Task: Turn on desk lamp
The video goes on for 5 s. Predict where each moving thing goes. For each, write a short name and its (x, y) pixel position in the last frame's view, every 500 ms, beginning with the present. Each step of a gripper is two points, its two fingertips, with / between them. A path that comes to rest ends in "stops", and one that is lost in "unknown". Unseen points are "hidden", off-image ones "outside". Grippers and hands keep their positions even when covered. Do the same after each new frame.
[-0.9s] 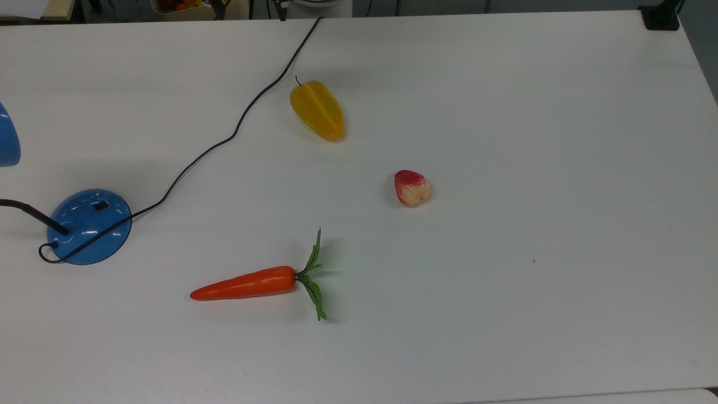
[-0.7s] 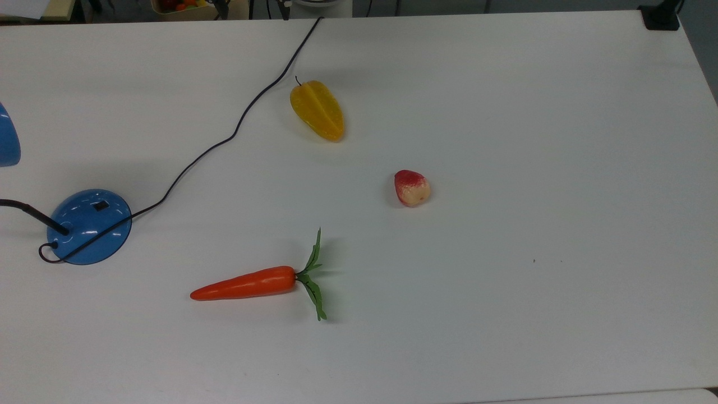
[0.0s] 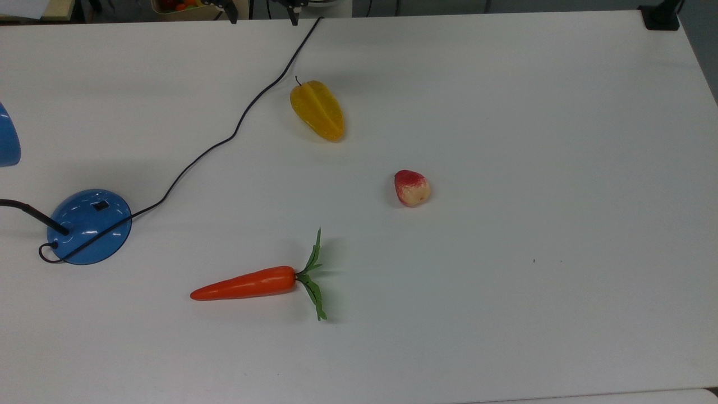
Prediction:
gripper: (239, 17)/(295, 18) (253, 25)/(303, 26) (280, 33)/(286, 33) (234, 99)/(235, 99) (167, 147)/(167, 148) (116, 166)/(117, 166) (91, 189)/(91, 190) (92, 202)/(92, 202) (98, 209)/(98, 209) (98, 209)/(98, 209) (89, 207)/(89, 208)

